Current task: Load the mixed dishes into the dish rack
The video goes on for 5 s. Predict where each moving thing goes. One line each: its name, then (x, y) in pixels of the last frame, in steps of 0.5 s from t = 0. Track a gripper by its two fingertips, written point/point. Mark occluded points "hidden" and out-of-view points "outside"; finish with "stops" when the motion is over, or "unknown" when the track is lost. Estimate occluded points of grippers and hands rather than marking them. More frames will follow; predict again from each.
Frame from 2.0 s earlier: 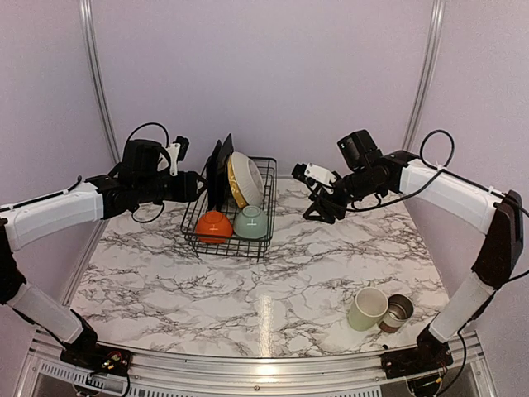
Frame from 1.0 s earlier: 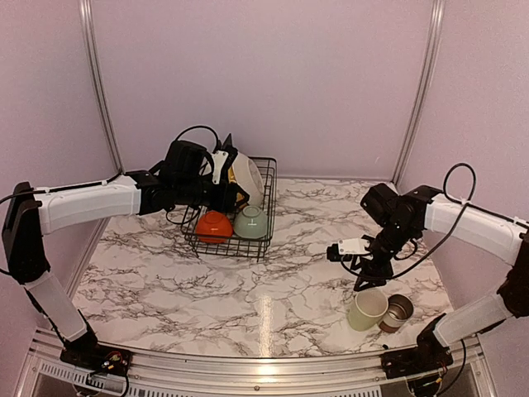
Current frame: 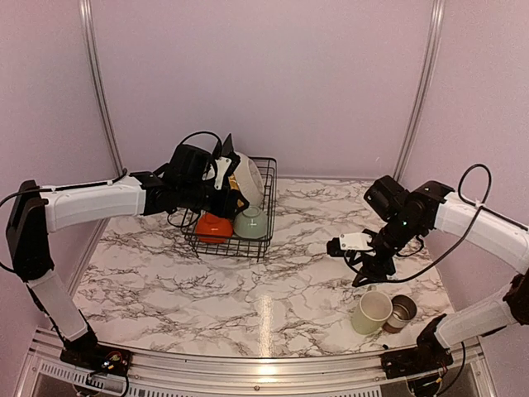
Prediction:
light green mug: (372, 312) (371, 312) (369, 312) (365, 312) (346, 304) (322, 288) (311, 278) (317, 276) stops
robot's left gripper: (234, 200)/(248, 206) (234, 198)/(249, 203) (233, 199)/(248, 204) (229, 204)/(245, 210) (228, 207)/(243, 213) (221, 202)/(236, 208) (218, 199)/(233, 206) (240, 217)/(252, 230) (289, 243)/(296, 262) (311, 265)/(315, 282) (312, 277)/(314, 289)
robot's right gripper: (354, 285)/(351, 264) (368, 303)/(364, 282) (361, 300)/(358, 282) (354, 299)/(351, 290) (340, 291)/(340, 291) (310, 269)/(310, 268) (303, 261)/(303, 260) (309, 262)/(308, 251) (332, 231)/(336, 217) (348, 241)/(354, 229) (348, 239)/(354, 228)

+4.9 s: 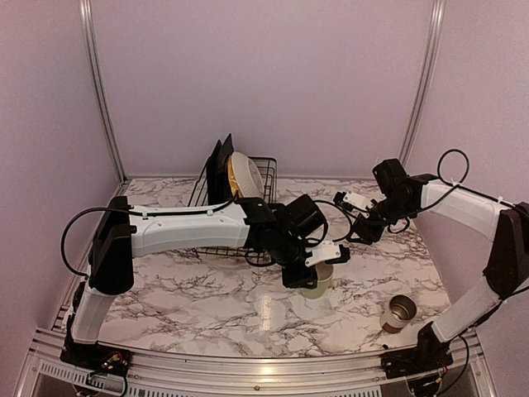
light green mug: (317, 276) (312, 278) (304, 263) (298, 236) (285, 197) (267, 153) (265, 168) (265, 163) (265, 160) (265, 158) (265, 155)
robot's left gripper: (312, 276)/(314, 289) (307, 280)/(308, 289) (296, 288)/(296, 291) (294, 265)/(295, 268) (282, 201)/(283, 202) (256, 148)/(255, 147) (255, 162)/(254, 159) (253, 158)/(252, 155) (252, 154)/(251, 151) stops
robot's right gripper: (348, 239)/(354, 228) (348, 240)/(354, 229) (345, 241)/(351, 230) (341, 235)/(347, 223) (343, 208)/(351, 187) (311, 183)/(312, 164) (285, 177)/(285, 161) (287, 172)/(289, 157) (280, 181)/(280, 171) (275, 183)/(274, 177) (273, 172)/(272, 169)

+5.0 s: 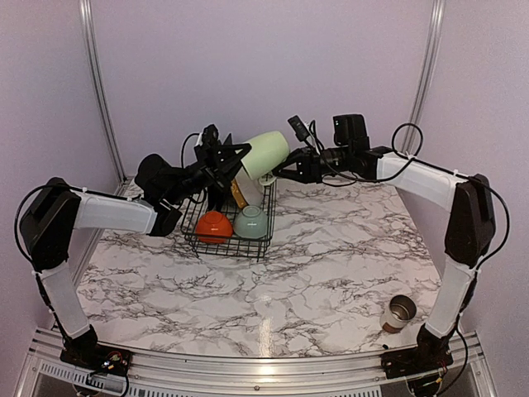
light green mug: (264, 155) (262, 161) (257, 165) (236, 194) (227, 206) (229, 219) (231, 227) (232, 230) (237, 231) (240, 233) (240, 235)
robot's left gripper: (251, 150)/(250, 148) (249, 157)/(243, 146) (204, 158)/(206, 147) (156, 158)/(175, 154) (144, 177)/(164, 176) (142, 176)/(163, 174) (143, 176)/(163, 174) (144, 176)/(164, 174) (145, 176)/(165, 174) (146, 176)/(166, 175) (155, 183)/(174, 182)
robot's right gripper: (273, 172)/(272, 169) (272, 174)/(272, 173) (272, 175)/(273, 173) (256, 199)/(257, 197) (244, 206)/(245, 204) (247, 216)/(247, 213) (247, 224)/(248, 221) (244, 223)/(244, 220) (255, 228)/(255, 225) (259, 231)/(259, 228) (253, 235)/(254, 232)

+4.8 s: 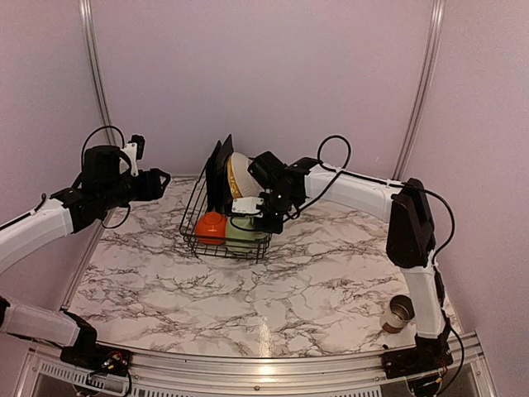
robot's left gripper: (150, 178)/(169, 177) (161, 190)/(180, 190) (163, 191)/(181, 191) stops
robot's right gripper: (258, 232)/(258, 229) (255, 235)/(255, 232) (262, 240)/(263, 229) (251, 220)/(253, 202) (212, 228)/(216, 206) (226, 234)/(230, 218) (227, 233)/(232, 212) (218, 231)/(220, 207) (227, 232)/(229, 208) (223, 234)/(227, 209) (222, 216)/(228, 191)

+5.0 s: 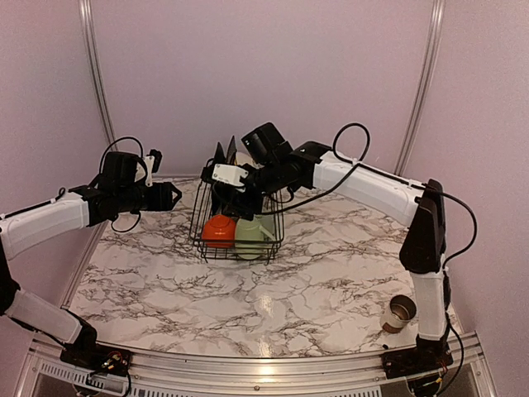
white metal cup with brown base: (398, 313) (398, 313) (398, 313) (398, 313) (398, 313) (397, 312) (380, 290) (339, 240) (302, 202) (277, 190) (261, 182)
robot's left gripper: (163, 195)/(181, 194) (177, 194)/(192, 195) (209, 193)/(225, 199) (214, 193)/(231, 199) (212, 194)/(229, 200) (210, 200)/(227, 206) (209, 199)/(226, 206) (213, 186)/(235, 190) (227, 167)/(243, 158) (232, 182)/(239, 161) (234, 182)/(233, 156)
robot's right gripper: (226, 214)/(232, 188) (301, 205)/(308, 184) (364, 242)/(372, 222) (386, 281)/(387, 264) (400, 303)/(398, 287) (398, 298)/(397, 291) (392, 289)/(392, 288) (354, 236)/(354, 236) (324, 188)/(324, 188) (289, 177)/(289, 177) (275, 166)/(276, 166)

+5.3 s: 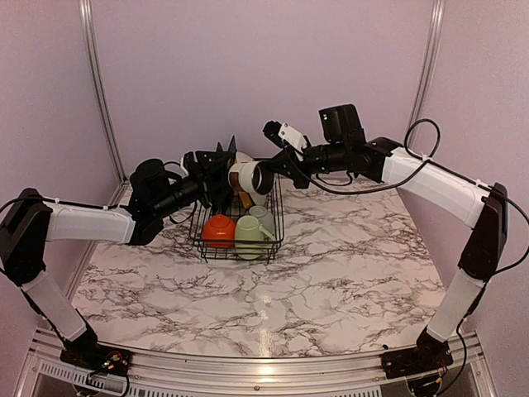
white metal cup with brown base: (251, 178) (248, 172) (244, 169) (234, 174) (225, 181) (221, 194) (218, 208) (217, 221) (216, 230) stops
robot's left gripper: (236, 181)/(232, 154) (240, 182)/(233, 155) (241, 181)/(232, 155) (234, 185)/(227, 162) (216, 175)/(222, 158) (199, 185)/(218, 182) (210, 193)/(232, 197) (210, 206)/(231, 214) (212, 214)/(233, 223) (211, 215)/(232, 224) (208, 213)/(229, 223)
robot's right gripper: (267, 167)/(267, 167) (264, 158)/(264, 158) (258, 161)/(258, 161) (253, 176)/(255, 169) (269, 199)/(273, 178) (306, 210)/(312, 194) (318, 211)/(324, 196) (317, 210)/(322, 195) (317, 212)/(322, 197) stops

